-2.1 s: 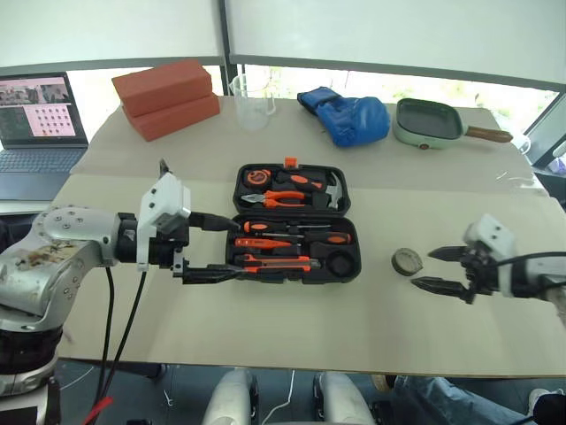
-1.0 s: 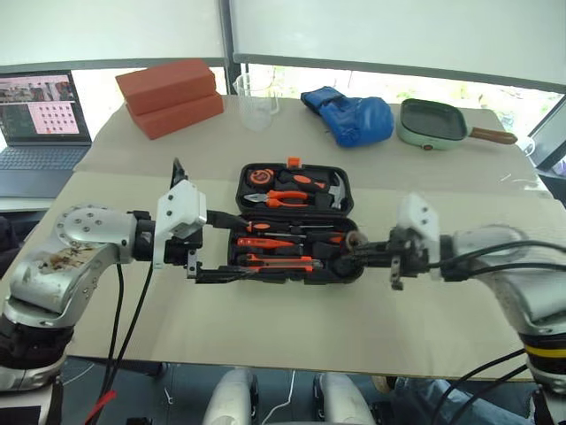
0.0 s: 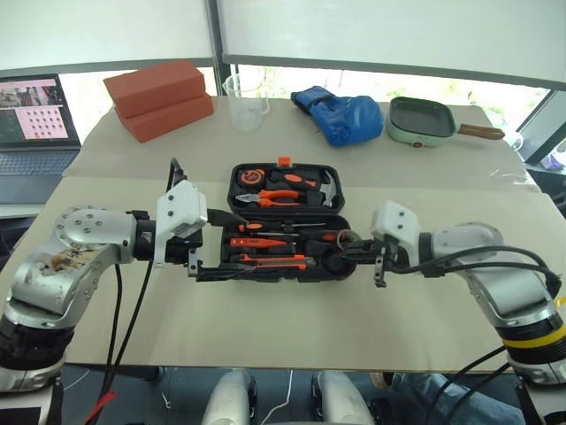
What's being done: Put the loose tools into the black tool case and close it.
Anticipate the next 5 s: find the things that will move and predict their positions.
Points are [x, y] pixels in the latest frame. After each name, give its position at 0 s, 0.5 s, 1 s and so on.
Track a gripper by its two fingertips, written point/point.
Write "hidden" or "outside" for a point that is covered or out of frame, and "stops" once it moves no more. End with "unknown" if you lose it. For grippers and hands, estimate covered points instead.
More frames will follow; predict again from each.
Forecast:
roll of tape: [348, 241] [339, 259] [340, 263] [340, 263] [336, 268] [338, 311] [339, 321] [339, 321] [339, 321] [330, 329] [327, 349]
black tool case: [293, 224] [293, 224] [293, 224] [293, 224] [287, 227] [285, 261] [285, 269] [285, 269] [285, 269] [279, 273] [279, 286]
left gripper: [250, 224]/[256, 270] [249, 221]/[254, 267] [238, 216]/[249, 261] [222, 229]/[223, 239] [219, 239]/[219, 243] [212, 274]/[212, 279] [190, 265]/[200, 277] [202, 230]/[215, 241] [226, 220]/[230, 227] [229, 218]/[230, 223] [232, 223]/[234, 229]
right gripper: [342, 245]/[337, 255] [333, 260]/[328, 269] [341, 220]/[333, 259] [360, 229]/[358, 237] [354, 236]/[354, 239] [356, 277]/[356, 282] [373, 273]/[367, 285] [369, 240]/[361, 253] [350, 227]/[348, 234] [348, 228]/[348, 231] [354, 243]/[354, 247]

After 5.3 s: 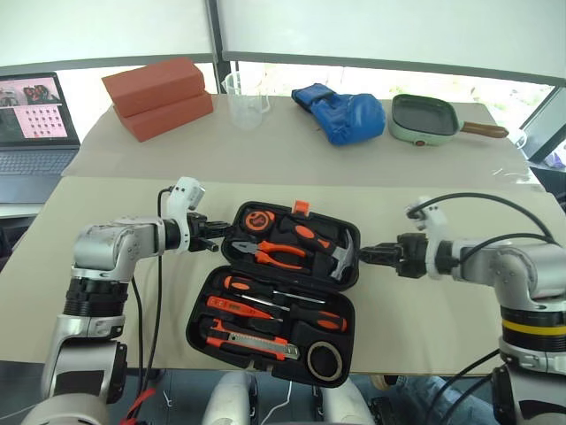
roll of tape: [325, 360] [325, 360] [335, 323] [344, 294] [337, 289] hidden hidden hidden hidden hidden hidden
black tool case: [279, 294] [279, 294] [287, 259] [296, 232] [293, 237] [276, 253] [271, 260] [279, 256] [294, 251] [302, 250] [302, 251]
left gripper: [234, 227]/[236, 232] [235, 226]/[237, 231] [234, 204]/[235, 209] [235, 189]/[235, 195] [226, 199]/[228, 204] [161, 228]/[180, 237] [161, 219]/[174, 226] [212, 206]/[213, 210] [230, 223]/[230, 226] [240, 231]/[240, 234] [264, 199]/[265, 203]
right gripper: [358, 252]/[358, 257] [352, 253]/[352, 257] [360, 219]/[360, 223] [367, 196]/[366, 200] [370, 212]/[366, 218] [383, 271]/[374, 294] [360, 313]/[355, 329] [329, 310]/[329, 313] [345, 284]/[344, 287] [359, 266]/[358, 268] [352, 266]/[351, 268]

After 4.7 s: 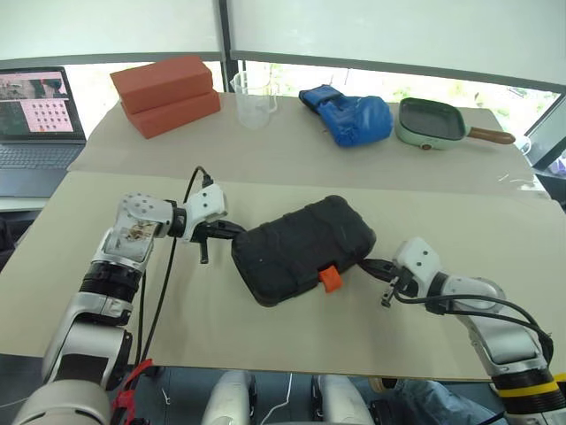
left gripper: [246, 230]/[246, 234] [277, 200]/[278, 204] [304, 248]/[304, 251] [305, 248]/[304, 251] [306, 247]/[305, 251] [307, 246]/[306, 250] [308, 245]/[307, 249] [309, 245]/[308, 249] [310, 246]/[309, 250] [313, 247]/[312, 250] [316, 248]/[315, 251]
right gripper: [358, 261]/[357, 264] [345, 271]/[344, 273] [325, 285]/[325, 288] [328, 287]/[327, 290] [333, 283]/[332, 286] [337, 280]/[337, 282] [333, 278]/[333, 281] [340, 300]/[340, 303] [324, 291]/[323, 293] [316, 270]/[315, 272] [317, 259]/[317, 262]

